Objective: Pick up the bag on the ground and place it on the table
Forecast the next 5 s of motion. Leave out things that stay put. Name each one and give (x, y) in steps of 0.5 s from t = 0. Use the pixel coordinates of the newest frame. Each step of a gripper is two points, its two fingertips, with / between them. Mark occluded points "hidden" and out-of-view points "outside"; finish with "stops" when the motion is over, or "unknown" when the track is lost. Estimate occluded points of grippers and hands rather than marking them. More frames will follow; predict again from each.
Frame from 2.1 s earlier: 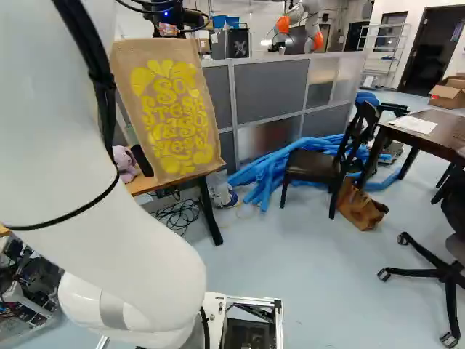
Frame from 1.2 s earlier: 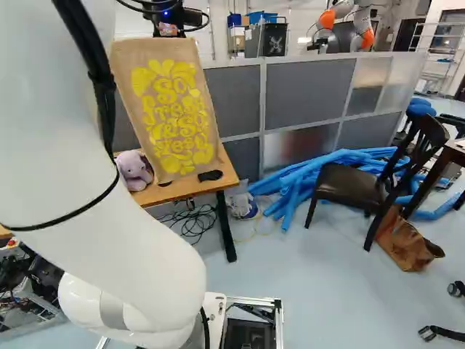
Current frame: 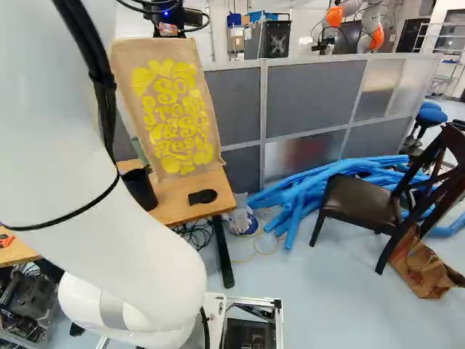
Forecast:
burlap bag with yellow lettering: (169, 109) (169, 109) (170, 109) (173, 114) (177, 119) (180, 125) (183, 133) (185, 142) (186, 150) (188, 157) (190, 161)
black gripper with orange fingertips: (171, 72)/(176, 72) (171, 72)/(176, 72) (171, 72)/(176, 72) (174, 80)/(179, 80) (177, 90)/(182, 90) (180, 100)/(185, 100) (183, 111)/(188, 111) (185, 121)/(190, 121) (186, 131)/(191, 131) (188, 140)/(192, 140) (189, 148)/(193, 148)

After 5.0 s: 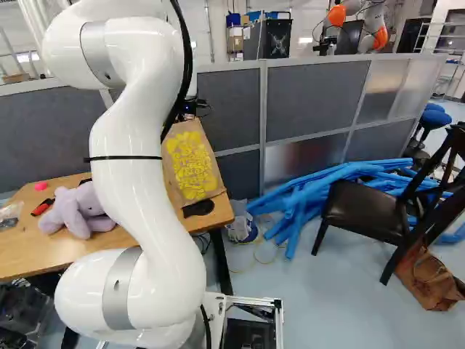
black gripper with orange fingertips: (189, 148)/(193, 148) (179, 148)/(203, 145) (174, 147)/(208, 142) (172, 142)/(207, 138) (168, 136)/(204, 132) (164, 128)/(202, 125) (161, 121)/(200, 119) (159, 113)/(198, 111) (155, 103)/(195, 102) (155, 99)/(195, 97) (155, 99)/(195, 97)

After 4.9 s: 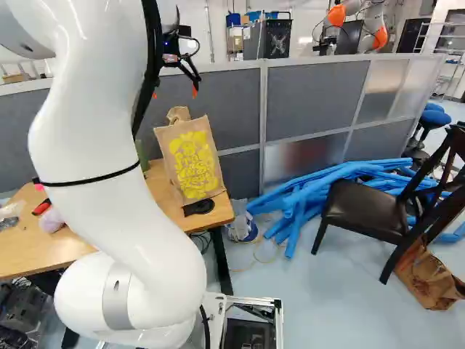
burlap bag with yellow lettering: (190, 159) (193, 155) (197, 150) (201, 145) (203, 141) (206, 136) (209, 132) stops
black gripper with orange fingertips: (155, 99)/(195, 97) (155, 99)/(195, 97) (155, 99)/(195, 97) (155, 99)/(195, 97) (155, 99)/(195, 97) (155, 99)/(195, 97) (155, 99)/(195, 97) (155, 99)/(195, 98) (157, 101)/(196, 99) (161, 105)/(199, 102) (168, 111)/(204, 108)

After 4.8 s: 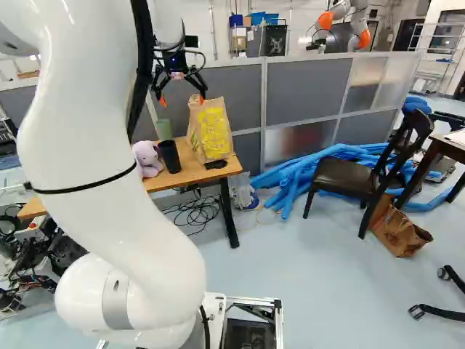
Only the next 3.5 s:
black gripper with orange fingertips: (165, 108)/(201, 105) (173, 115)/(208, 112) (182, 124)/(216, 121) (190, 134)/(223, 131) (196, 145)/(228, 142) (199, 156)/(231, 152) (197, 164)/(231, 161) (195, 169)/(230, 165)

